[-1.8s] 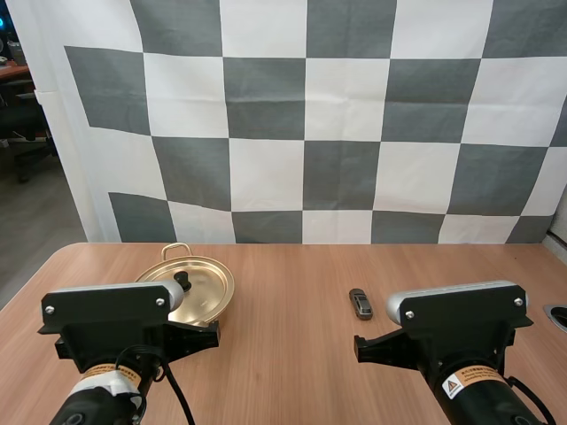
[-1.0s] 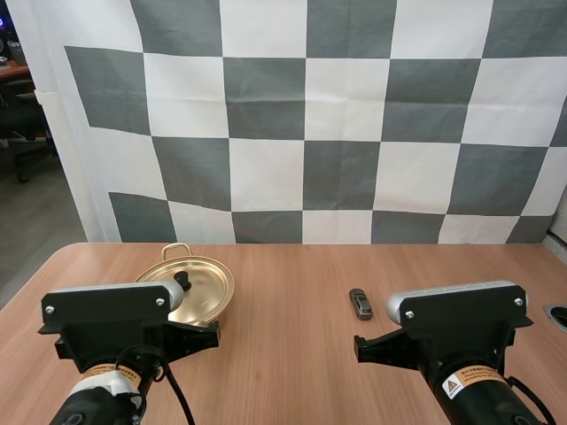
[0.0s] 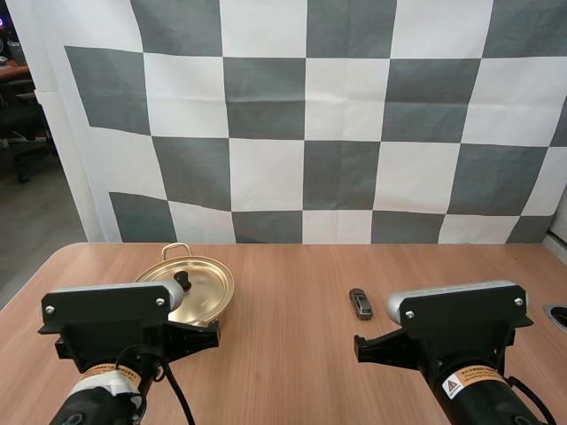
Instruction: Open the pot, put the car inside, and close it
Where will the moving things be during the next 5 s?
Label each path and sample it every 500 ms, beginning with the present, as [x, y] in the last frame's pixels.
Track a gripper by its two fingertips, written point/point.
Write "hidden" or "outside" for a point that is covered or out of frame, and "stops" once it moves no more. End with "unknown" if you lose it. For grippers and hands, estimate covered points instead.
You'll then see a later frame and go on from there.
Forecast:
robot's left gripper: [163, 301]/[163, 301] [163, 301]/[163, 301] [161, 284]/[161, 284] [155, 279]/[155, 279] [143, 196]/[143, 196] [111, 123]/[111, 123] [156, 116]/[156, 116] [159, 203]/[159, 203] [141, 220]/[154, 225] [158, 222]/[203, 242] [155, 262]/[198, 277]
robot's right gripper: [407, 302]/[407, 302] [402, 301]/[402, 301] [394, 294]/[394, 294] [407, 295]/[407, 295] [435, 206]/[435, 206] [451, 101]/[451, 101] [421, 82]/[421, 82] [411, 170]/[411, 170] [411, 179]/[411, 178] stops

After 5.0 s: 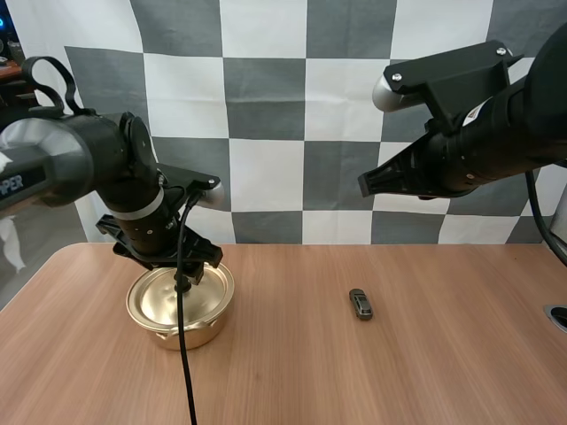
gold pot lid with black knob: [181, 291] [181, 291] [181, 291] [181, 291] [180, 291] [180, 289] [181, 280] [175, 220] [154, 121] [135, 83] [139, 81]
robot's left gripper: [155, 262]/[198, 277] [156, 263]/[196, 279] [164, 275]/[203, 289] [167, 277]/[204, 290] [168, 284]/[205, 298] [173, 286]/[198, 293] [178, 279]/[193, 283] [171, 215]/[188, 219] [146, 100]/[170, 106] [112, 67]/[143, 78] [120, 67]/[150, 77]
robot's right gripper: [408, 181]/[408, 181] [401, 180]/[402, 180] [401, 180]/[402, 180] [402, 180]/[402, 180] [402, 182]/[402, 182] [402, 182]/[402, 182] [401, 182]/[401, 182] [398, 181]/[398, 181] [378, 253]/[378, 253] [370, 275]/[372, 275] [349, 281]/[389, 273]

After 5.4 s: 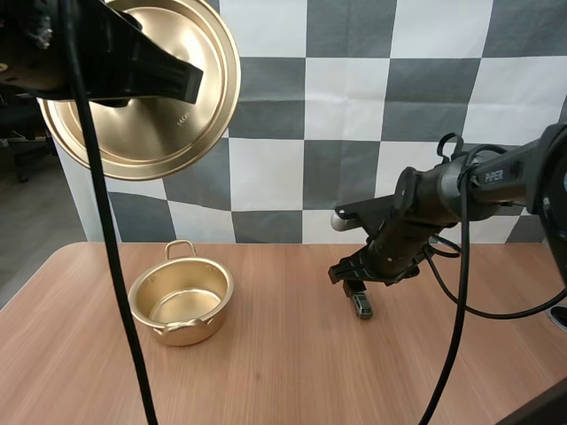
gold pot lid with black knob: [139, 81] [147, 81] [152, 81] [152, 80] [124, 70] [70, 55] [31, 54] [0, 56] [0, 63] stops
dark gray toy car: [361, 304] [361, 304] [361, 304] [362, 304] [354, 260] [315, 208] [252, 249] [200, 279] [190, 274] [181, 283] [180, 289]
robot's left gripper: [120, 67]/[150, 77] [120, 67]/[150, 77] [131, 66]/[161, 75] [131, 66]/[161, 75] [127, 62]/[158, 73] outside/[11, 26] outside outside outside stops
robot's right gripper: [350, 288]/[389, 278] [348, 308]/[384, 298] [348, 309]/[382, 297] [353, 322]/[375, 314] [352, 284]/[367, 278] [292, 185]/[307, 178] [220, 253]/[232, 244] [193, 286]/[204, 276] [181, 275]/[191, 266] [171, 288]/[182, 280] [175, 301]/[185, 293]

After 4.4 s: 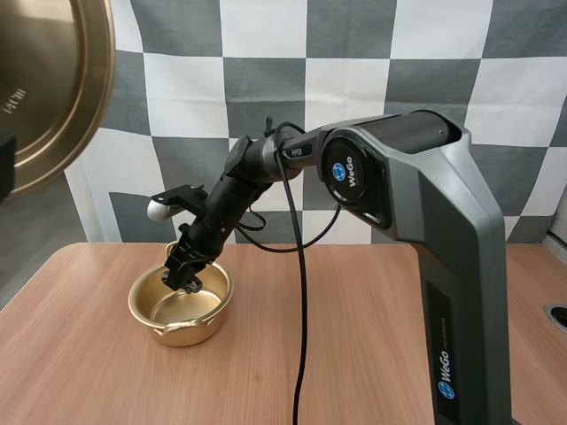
gold pot lid with black knob: [0, 62] [0, 62] [0, 62] [0, 62] [0, 62] [32, 87] [111, 148] [152, 211] [172, 249] [175, 270] [179, 277]
dark gray toy car: [182, 282] [180, 288] [178, 294] [173, 302] [167, 311] [164, 316] [164, 316] [164, 316] hidden hidden hidden
robot's left gripper: outside outside outside outside outside outside [93, 131]/[120, 144] [148, 198]/[166, 206] [172, 239]/[187, 246] [174, 259]/[188, 266] [178, 267]/[192, 274]
robot's right gripper: [173, 285]/[184, 277] [175, 300]/[185, 292] [170, 300]/[181, 292] [152, 314]/[176, 295] [163, 272]/[186, 250] [214, 177]/[242, 163] [296, 44]/[335, 39] outside outside outside outside

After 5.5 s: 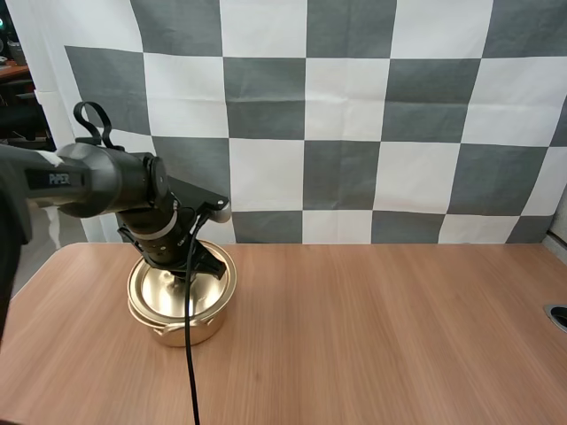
robot's left gripper: [179, 269]/[193, 275] [179, 274]/[193, 280] [173, 271]/[198, 282] [166, 249]/[201, 270] [167, 228]/[167, 229] [134, 117]/[134, 117] [132, 144]/[132, 144] [139, 196]/[140, 196] [161, 284]/[161, 284] [162, 301]/[162, 301] [162, 301]/[162, 301]
robot's right gripper: outside outside outside outside outside outside [429, 37]/[429, 36] [411, 93]/[411, 93] [433, 152]/[434, 152] [420, 213]/[420, 213] [402, 253]/[403, 252]

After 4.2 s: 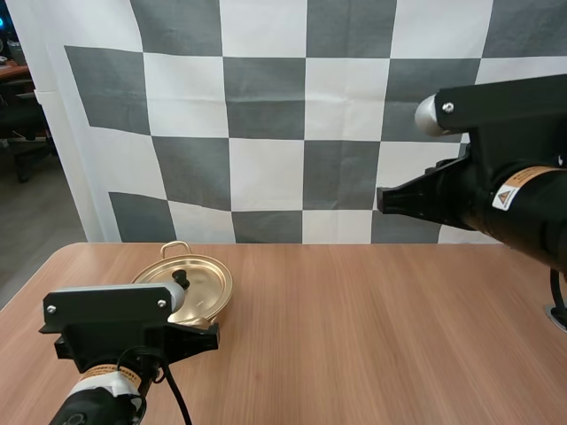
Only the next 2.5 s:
robot's right gripper: [435, 176]/[436, 176] [407, 234]/[407, 234] [403, 260]/[404, 260] [413, 292]/[413, 292] [413, 295]/[413, 295] [414, 302]/[414, 302]

